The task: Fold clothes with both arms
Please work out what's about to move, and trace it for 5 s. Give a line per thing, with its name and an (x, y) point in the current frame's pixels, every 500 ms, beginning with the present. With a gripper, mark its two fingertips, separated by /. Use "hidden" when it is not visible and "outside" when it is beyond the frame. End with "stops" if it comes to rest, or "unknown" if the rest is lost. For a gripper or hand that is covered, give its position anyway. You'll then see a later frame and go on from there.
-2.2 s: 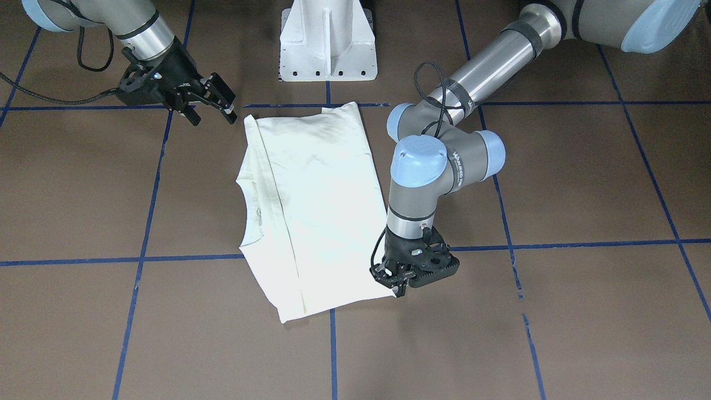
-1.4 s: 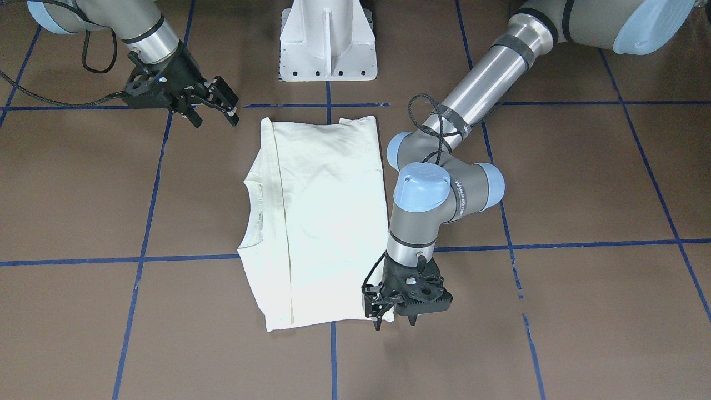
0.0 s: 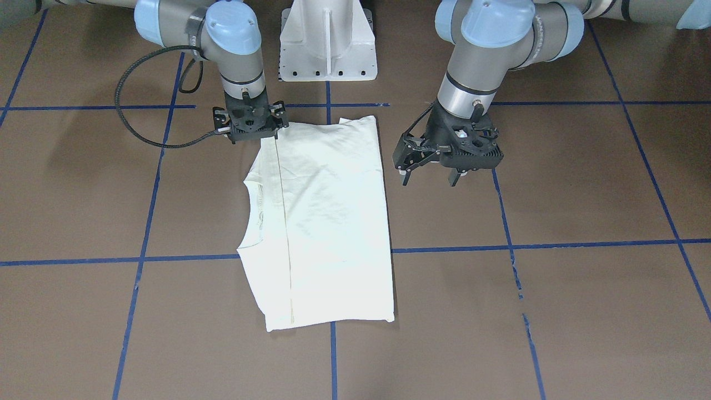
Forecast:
robot's left gripper: (448, 184)/(404, 183) (452, 177)/(408, 176) (453, 175)/(409, 174) (451, 173)/(407, 172) (449, 172)/(405, 171) (444, 170)/(400, 168) (441, 169)/(397, 167) (440, 166)/(396, 164) stops
robot's right gripper: (276, 136)/(237, 141) (283, 143)/(246, 147) (280, 145)/(244, 148) (274, 145)/(238, 148) (264, 149)/(227, 151) (240, 159)/(202, 162) (222, 170)/(182, 174) (231, 195)/(188, 201) (270, 225)/(229, 234) (269, 239)/(228, 249) (263, 243)/(222, 253)

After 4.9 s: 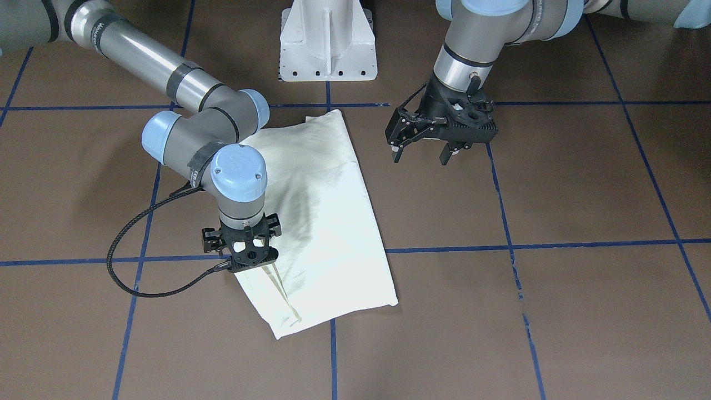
robot's left gripper: (439, 164)/(395, 161) (438, 163)/(394, 160) (437, 162)/(394, 159) (415, 147)/(374, 147) (366, 108)/(334, 114) (352, 120)/(325, 127) (345, 115)/(323, 121) (342, 117)/(326, 121) (338, 119)/(330, 121) (338, 118)/(337, 118) (352, 118)/(351, 118)
robot's right gripper: (264, 242)/(224, 252) (244, 255)/(201, 266) (198, 285)/(150, 296) (229, 271)/(181, 285) (227, 226)/(181, 240) (225, 213)/(179, 226) (224, 214)/(179, 227) (223, 214)/(177, 227) (222, 215)/(177, 227) (229, 210)/(185, 217) (260, 181)/(222, 176)

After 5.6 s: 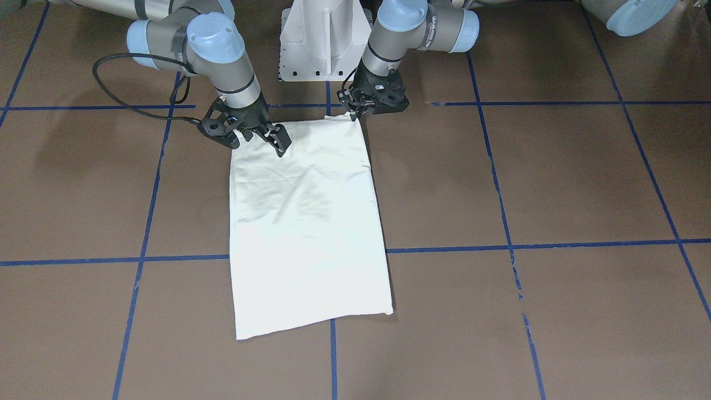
white t-shirt: (306, 226) (306, 226) (306, 226) (306, 226) (306, 224) (306, 223) (306, 217) (306, 211) (309, 208) (315, 210) (321, 212)
robot's left gripper: (354, 119)/(353, 119) (353, 118)/(352, 118) (352, 117)/(351, 117) (352, 117)/(351, 117) (352, 117)/(351, 117) (352, 117)/(351, 117) (352, 117)/(351, 117) (351, 109)/(350, 109) (355, 74)/(354, 74) (359, 76)/(359, 76) (371, 134)/(370, 134)
robot's right gripper: (283, 153)/(253, 139) (281, 144)/(253, 127) (274, 142)/(246, 125) (273, 141)/(245, 124) (271, 139)/(250, 127) (270, 137)/(257, 129) (266, 134)/(265, 133) (270, 127)/(269, 126) (277, 105)/(276, 105) (280, 105)/(279, 105) (285, 157)/(284, 157)

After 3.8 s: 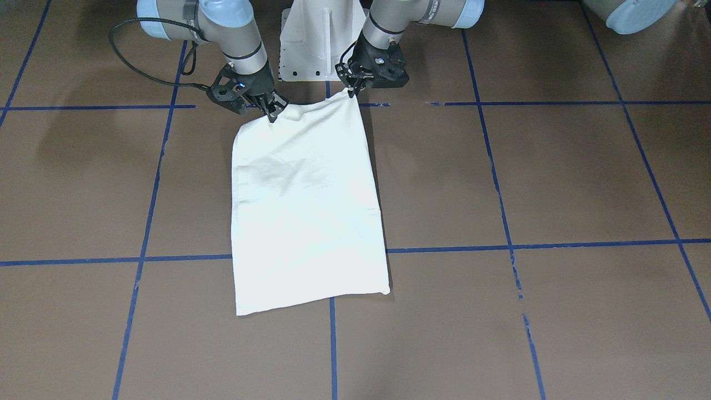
white t-shirt: (307, 208) (313, 209) (319, 211) (324, 214) (326, 221) (327, 229) stops
robot's left gripper: (353, 87)/(352, 87) (357, 69)/(356, 69) (365, 105)/(364, 105) (380, 178)/(379, 178) (396, 219)/(395, 219) (407, 251)/(387, 256) (440, 255)/(401, 262) (454, 221)/(416, 222) (458, 217)/(420, 218) stops
robot's right gripper: (276, 114)/(274, 114) (279, 100)/(278, 100) (283, 131)/(282, 131) (293, 203)/(292, 203) (303, 253)/(301, 252) (292, 278)/(274, 269) (300, 267)/(259, 254) (313, 231)/(272, 226) (305, 240)/(264, 238) (289, 271)/(246, 271) (241, 309)/(195, 311)

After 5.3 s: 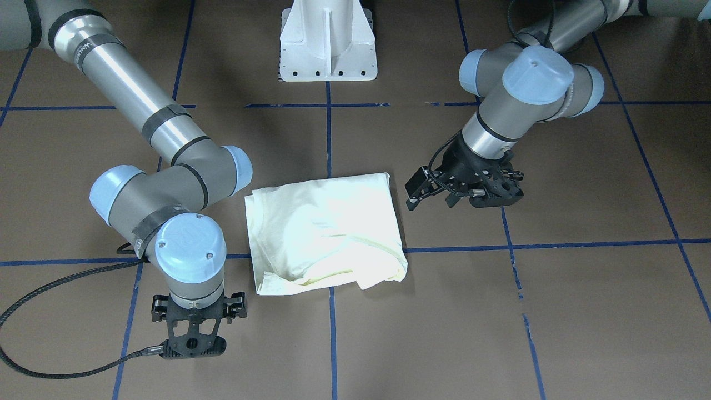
robot's left gripper: (439, 201)/(403, 204) (388, 172)/(355, 174) (373, 187)/(355, 189) (372, 184)/(353, 186) (380, 184)/(360, 186) (383, 179)/(361, 182) (394, 173)/(364, 176) (473, 158)/(435, 155) (637, 165)/(590, 158) outside outside
robot's right gripper: (229, 320)/(179, 323) (214, 321)/(161, 328) (208, 323)/(154, 329) (209, 323)/(154, 330) (209, 323)/(155, 329) (208, 322)/(154, 329) (194, 314)/(140, 320) (98, 286)/(45, 293) outside outside outside

